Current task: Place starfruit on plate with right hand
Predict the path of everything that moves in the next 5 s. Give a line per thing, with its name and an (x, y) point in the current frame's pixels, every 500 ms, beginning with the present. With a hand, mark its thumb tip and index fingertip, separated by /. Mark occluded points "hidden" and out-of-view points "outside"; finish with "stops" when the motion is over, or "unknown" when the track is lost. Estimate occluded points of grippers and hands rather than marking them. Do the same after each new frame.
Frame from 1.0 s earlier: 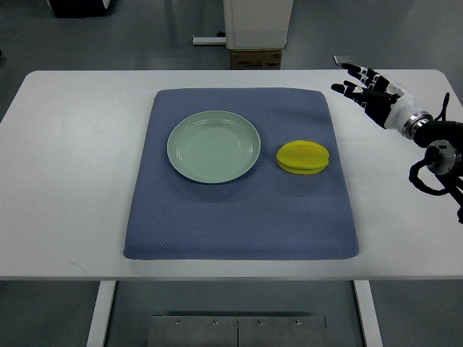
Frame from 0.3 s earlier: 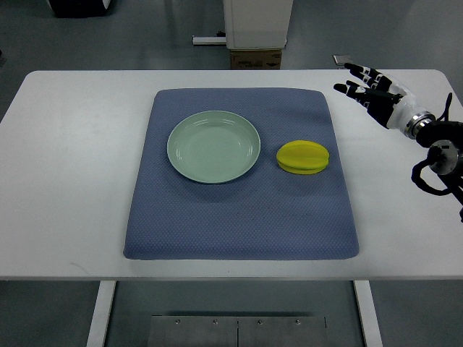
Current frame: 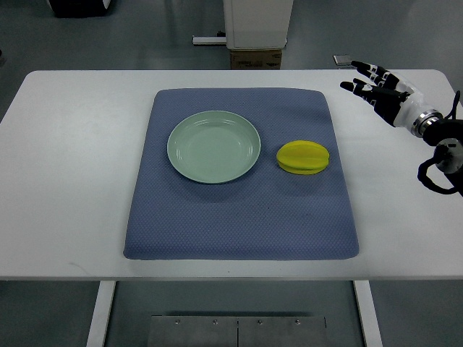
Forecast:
yellow starfruit: (302, 157) (302, 157) (302, 157) (302, 157) (302, 157) (302, 157) (302, 157) (303, 157) (302, 156) (295, 151) (263, 120)
black and white robot hand: (341, 85)/(352, 63) (353, 80)/(366, 57) (357, 75)/(371, 53) (345, 86)/(353, 53) (332, 97)/(335, 54) (315, 145)/(307, 103) (299, 176)/(286, 136) (291, 178)/(279, 140) (289, 167)/(281, 139) (281, 161)/(273, 135) (249, 131)/(238, 103)

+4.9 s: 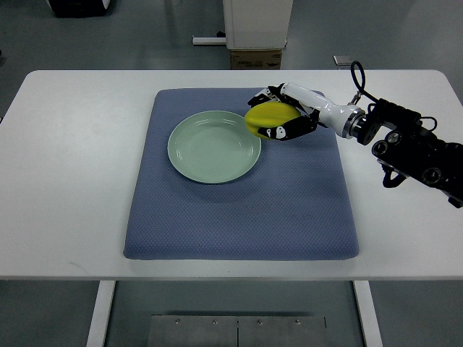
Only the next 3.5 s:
yellow starfruit: (273, 120) (215, 120) (222, 135) (228, 148) (234, 149) stops
black and white robot hand: (258, 131)/(248, 103) (201, 132)/(189, 104) (209, 147)/(197, 121) (216, 160)/(204, 137) (224, 160)/(213, 130) (220, 150)/(209, 111) (264, 133)/(264, 100) (308, 116)/(320, 89)

